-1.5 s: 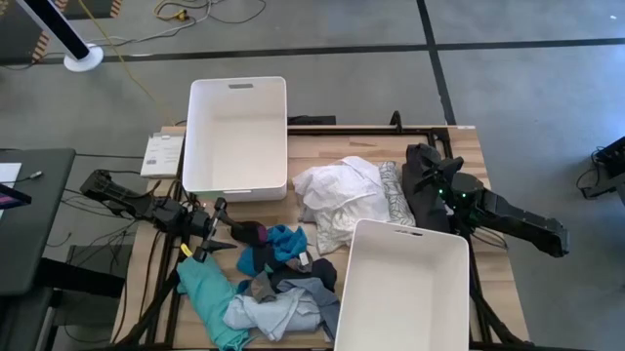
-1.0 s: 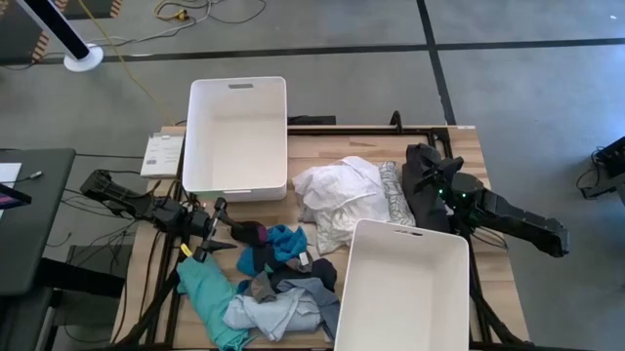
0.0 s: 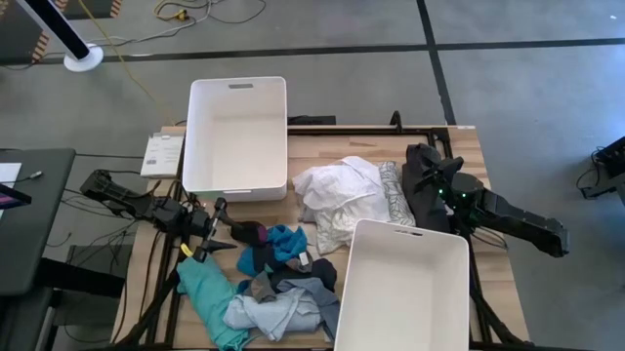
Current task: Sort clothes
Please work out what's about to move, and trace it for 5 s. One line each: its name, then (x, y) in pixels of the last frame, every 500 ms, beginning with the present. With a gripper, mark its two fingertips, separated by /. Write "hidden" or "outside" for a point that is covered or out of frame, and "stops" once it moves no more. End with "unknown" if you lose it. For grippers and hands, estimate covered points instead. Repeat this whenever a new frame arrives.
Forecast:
black and purple socks: (248, 233) (248, 233) (248, 233) (248, 233) (248, 233) (248, 233) (250, 233) (250, 234) (249, 232) (248, 210) (240, 173)
robot's left gripper: (244, 230)/(238, 247) (244, 230)/(237, 247) (243, 228)/(237, 245) (243, 229)/(237, 245) (247, 224)/(243, 241) (262, 226)/(259, 242) (265, 227)/(262, 243) (259, 235)/(259, 236) (263, 235)/(263, 235) (260, 208)/(260, 208) (247, 161)/(247, 161)
robot's right gripper: (415, 158)/(421, 155) (415, 158)/(421, 155) (415, 158)/(421, 156) (415, 156)/(420, 154) (407, 157)/(411, 153) (400, 169)/(402, 164) (398, 178)/(399, 172) (397, 180)/(398, 175) (397, 180)/(398, 175) (395, 184)/(396, 179) (395, 192)/(395, 186)

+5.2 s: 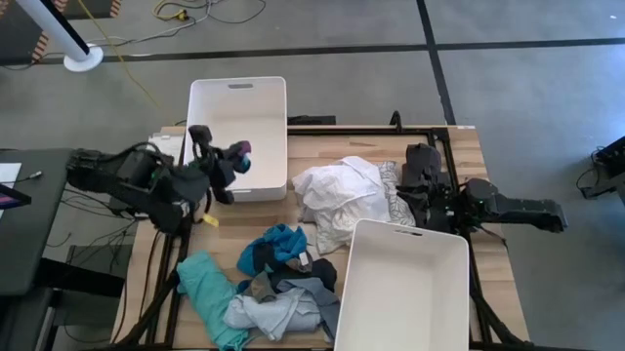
black and purple socks: (235, 157) hidden hidden hidden hidden (254, 186) stops
robot's left gripper: (243, 149)/(243, 149) (238, 144)/(238, 145) (231, 161)/(231, 161) (229, 173)/(229, 173) (230, 171)/(230, 178) (230, 167)/(231, 175) (231, 156)/(233, 165) (231, 150)/(234, 159) (226, 172)/(225, 183) (234, 218)/(229, 228) (258, 246)/(253, 255)

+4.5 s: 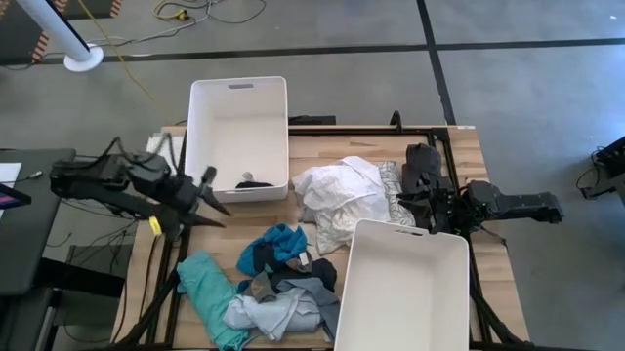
gray socks: (260, 288) (260, 288) (260, 288) (260, 288) (260, 288) (260, 288) (260, 288) (261, 288) (261, 288) (261, 286) (276, 264)
robot's left gripper: (234, 218)/(229, 228) (258, 246)/(253, 255) (267, 258)/(263, 267) (276, 268)/(273, 276) (272, 264)/(269, 272) (264, 267)/(260, 275) (262, 279)/(257, 288) (267, 282)/(258, 298) (267, 278)/(261, 291) (266, 282)/(265, 283) (274, 259)/(274, 259)
robot's right gripper: (397, 203)/(396, 196) (396, 204)/(395, 197) (398, 204)/(396, 198) (402, 201)/(400, 194) (411, 199)/(407, 183) (401, 215)/(394, 196) (383, 241)/(374, 220) (368, 248)/(360, 227) (358, 252)/(351, 231) (342, 260)/(335, 239) (318, 272)/(311, 251)

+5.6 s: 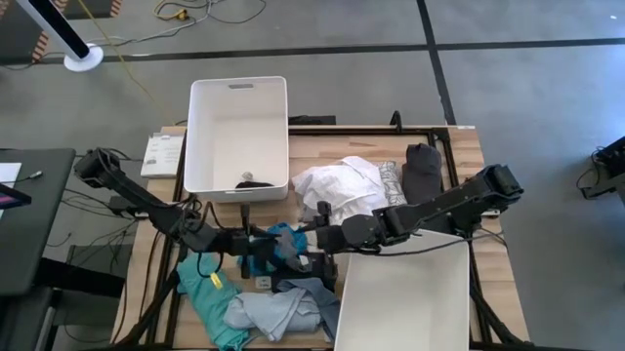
gray socks: (287, 247) (287, 241) (286, 239) (276, 233) (269, 190) (259, 156) (253, 144) (263, 141) (266, 151) (266, 161) (269, 167)
robot's left gripper: (282, 237)/(282, 237) (283, 235)/(283, 235) (282, 232)/(282, 237) (261, 214)/(264, 226) (252, 219)/(254, 231) (256, 233)/(256, 245) (256, 238)/(256, 249) stops
robot's right gripper: (295, 255)/(294, 233) (292, 247)/(292, 235) (290, 239)/(290, 238) (283, 224)/(283, 224) (275, 179)/(275, 179) (259, 143)/(259, 143) (253, 130)/(253, 130) (263, 134)/(264, 132) (262, 144)/(267, 134) (265, 150)/(271, 137) (269, 152)/(275, 137)

